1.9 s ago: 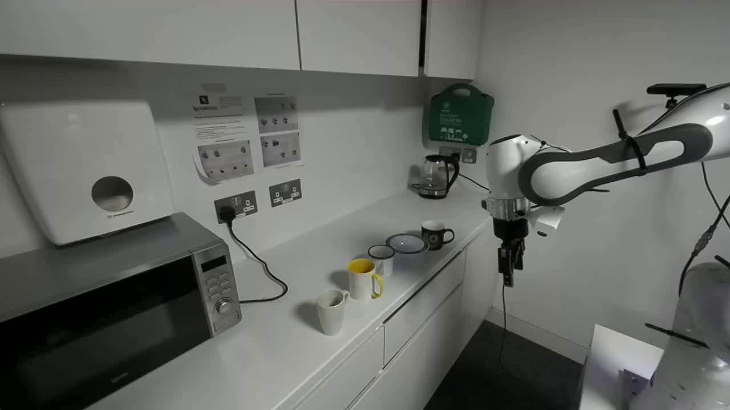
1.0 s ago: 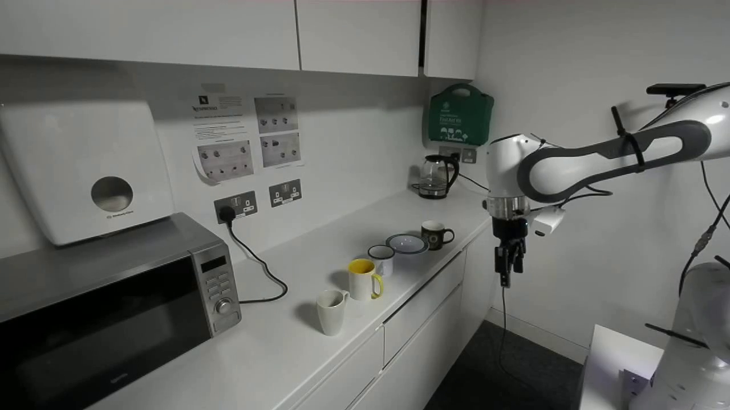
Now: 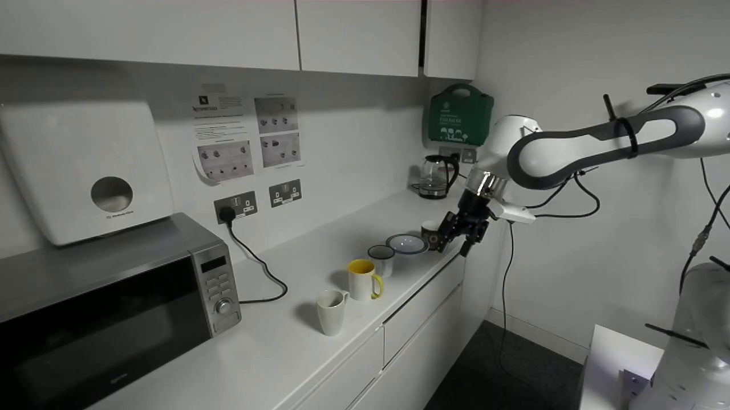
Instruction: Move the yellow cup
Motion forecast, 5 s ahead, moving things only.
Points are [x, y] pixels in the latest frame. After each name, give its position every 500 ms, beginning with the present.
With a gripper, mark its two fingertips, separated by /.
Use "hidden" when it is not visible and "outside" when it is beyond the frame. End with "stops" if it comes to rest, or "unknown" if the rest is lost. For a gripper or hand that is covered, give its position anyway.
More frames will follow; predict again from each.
gripper: [461, 255]/[439, 253] [437, 256]/[415, 264] [419, 256]/[397, 270] [410, 248]/[388, 260] [410, 248]/[388, 261] [402, 244]/[380, 257] [377, 220]/[356, 234] [364, 220]/[342, 233] [365, 240]/[343, 253] [367, 259]/[344, 271] [365, 260]/[342, 271]

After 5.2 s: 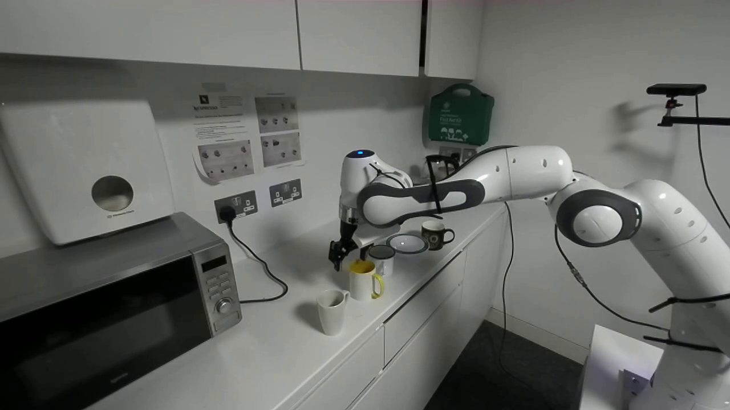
gripper: [362, 259]/[339, 270] [357, 264]/[334, 275] [352, 271]/[329, 282] [354, 271]/[331, 282] [356, 269]/[334, 280] [354, 265]/[332, 277] [357, 271]/[335, 283] [348, 257]/[327, 268] [353, 259]/[332, 271] [356, 263]/[335, 274] [354, 267]/[334, 278]

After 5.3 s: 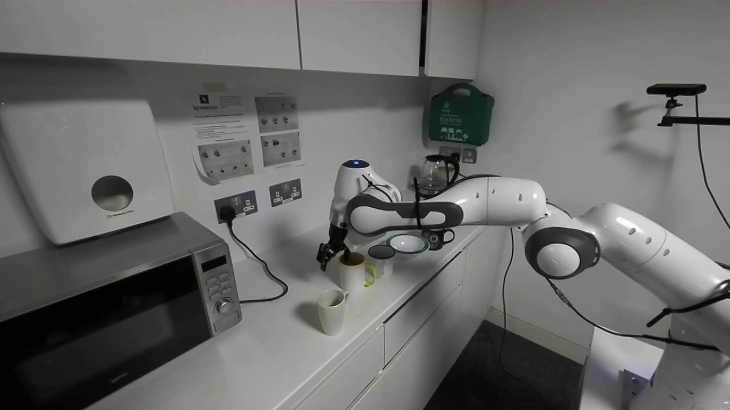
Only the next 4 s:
gripper: [346, 260]/[325, 270] [345, 257]/[324, 268] [351, 263]/[331, 274] [350, 262]/[330, 274] [339, 244]/[319, 254] [340, 243]/[319, 253] [336, 230]/[314, 239] [341, 216]/[318, 225] unknown

